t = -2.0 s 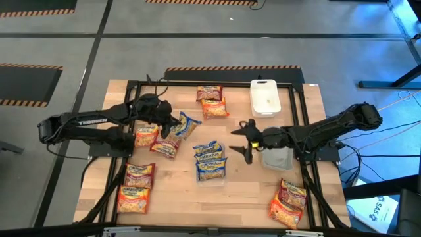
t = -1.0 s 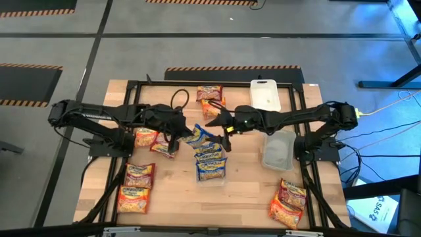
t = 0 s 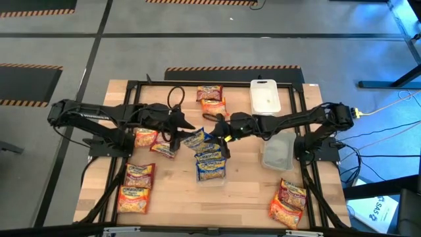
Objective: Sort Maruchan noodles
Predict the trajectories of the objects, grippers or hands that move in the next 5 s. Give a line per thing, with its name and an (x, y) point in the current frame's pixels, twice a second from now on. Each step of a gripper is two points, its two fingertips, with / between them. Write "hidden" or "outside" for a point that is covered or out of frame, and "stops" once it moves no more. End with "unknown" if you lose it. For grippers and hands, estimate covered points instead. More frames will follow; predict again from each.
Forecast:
blue noodle packet: (199, 140) (199, 139) (199, 137) (199, 138) (202, 144) (204, 151) (209, 165) (215, 170) (212, 171) hidden hidden
robot's left gripper: (196, 129)/(196, 134) (194, 134)/(193, 145) (195, 134)/(195, 144) (193, 130)/(194, 141) (195, 138)/(195, 144) (195, 143)/(195, 149) (203, 163)/(202, 170) (208, 170)/(208, 177) (205, 171)/(206, 177) (201, 175)/(201, 181) (203, 172)/(203, 181)
robot's right gripper: (204, 141)/(204, 140) (204, 140)/(204, 138) (203, 138)/(203, 137) (203, 140)/(203, 138) (201, 139)/(201, 137) (218, 155)/(217, 147) (230, 181)/(229, 172) (245, 195)/(244, 186) (248, 195)/(247, 186) stops

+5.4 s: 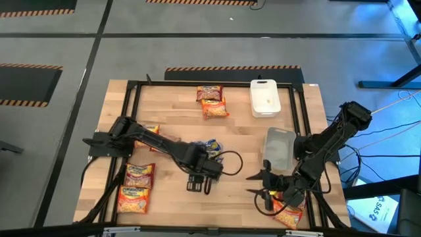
orange noodle packet: (214, 108) (214, 108) (214, 108) (214, 108) (216, 110) (221, 118) (223, 123) (221, 123) (221, 123) (221, 121) (220, 119)
robot's left gripper: (201, 166)/(200, 176) (204, 153)/(203, 163) (195, 136)/(196, 145) (193, 133)/(194, 142) (193, 139)/(194, 148) (193, 138)/(194, 146) (194, 126)/(196, 134) (203, 116)/(206, 123) (213, 116)/(215, 123) (218, 117)/(220, 124) (217, 119)/(219, 126)
robot's right gripper: (246, 189)/(246, 180) (233, 156)/(236, 147) (227, 122)/(230, 115) (220, 105)/(227, 97) (215, 108)/(224, 101) (228, 126)/(235, 114) (226, 129)/(231, 116) (225, 128)/(230, 116) (224, 128)/(229, 115) (223, 129)/(228, 116) (225, 128)/(227, 118)

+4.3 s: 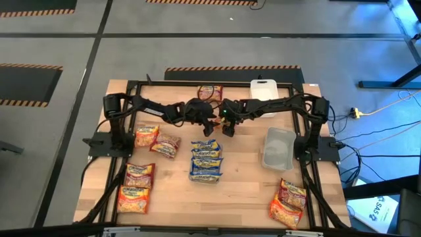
orange noodle packet: (221, 122) (220, 120) (220, 118) (230, 114) (255, 119) (274, 126) (279, 132) (275, 134) (272, 135) (271, 136) (274, 132)
robot's left gripper: (217, 117)/(220, 124) (218, 118)/(220, 125) (214, 119)/(216, 126) (200, 129)/(202, 136) (199, 142)/(200, 150) stops
robot's right gripper: (224, 128)/(229, 115) (224, 130)/(227, 117) (226, 124)/(226, 119) (231, 119)/(232, 114) (255, 126)/(257, 120) (278, 132)/(280, 127) (282, 139)/(284, 134) (277, 141)/(280, 136) (273, 141)/(275, 136) (270, 144)/(271, 138) (270, 137)/(273, 132)

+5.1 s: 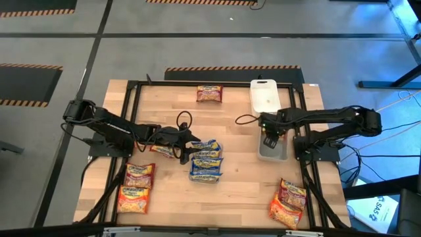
orange noodle packet: (146, 136) (146, 136) (146, 136) (146, 136) (146, 136) (146, 136) (146, 136) (146, 135) (147, 134) (157, 129) (170, 122)
robot's left gripper: (201, 141)/(202, 149) (201, 142)/(202, 151) (201, 142)/(202, 151) (201, 142)/(202, 151) (202, 143)/(202, 152) (204, 141)/(205, 150) (182, 127)/(184, 135) (146, 127)/(153, 131) (148, 133)/(155, 137) (156, 123)/(162, 126) (171, 112)/(178, 115)
robot's right gripper: (270, 135)/(273, 130) (271, 137)/(277, 128) (275, 127)/(279, 118) (274, 127)/(278, 118) (268, 140)/(273, 131) (243, 141)/(247, 131) (235, 145)/(238, 135) (241, 148)/(242, 138) stops

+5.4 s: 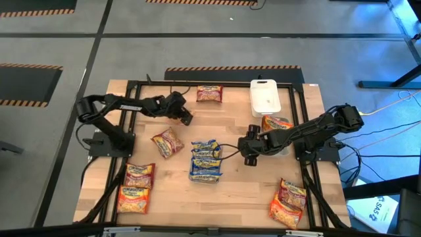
orange noodle packet: (181, 117) (192, 121) (193, 122) (193, 122) (194, 121) stops
robot's left gripper: (185, 115)/(190, 118) (204, 122)/(207, 127) (182, 119)/(186, 125) (185, 123)/(189, 129) (184, 125)/(188, 131) (187, 127)/(190, 133) (188, 120)/(192, 126) (190, 123)/(193, 129) stops
robot's right gripper: (242, 149)/(244, 139) (240, 146)/(242, 136) (226, 130)/(230, 122) (213, 120)/(217, 115) (209, 115)/(213, 111) (208, 117)/(215, 111) (209, 118)/(216, 114) (207, 120)/(213, 115) (205, 120)/(209, 115) (200, 122)/(207, 116) (198, 123)/(203, 119)

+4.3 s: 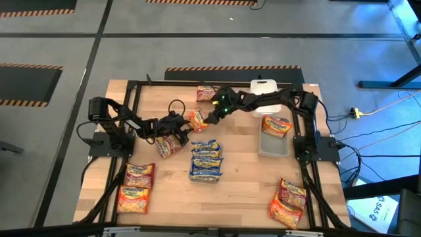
orange noodle packet: (197, 120) (197, 120) (197, 120) (202, 115) (218, 112) (251, 125) (274, 134) hidden (272, 130) stops
robot's left gripper: (190, 123)/(193, 130) (190, 123)/(193, 130) (190, 123)/(194, 129) (186, 127)/(190, 134) (187, 132)/(190, 139) (187, 134)/(190, 141) stops
robot's right gripper: (203, 122)/(208, 117) (197, 124)/(203, 119) (200, 121)/(201, 119) (202, 120)/(203, 118) (221, 112)/(221, 110) (256, 129)/(257, 127) (280, 136)/(281, 133) (275, 137)/(275, 134) (274, 134)/(274, 132) (274, 136)/(276, 128) (273, 137)/(275, 127)

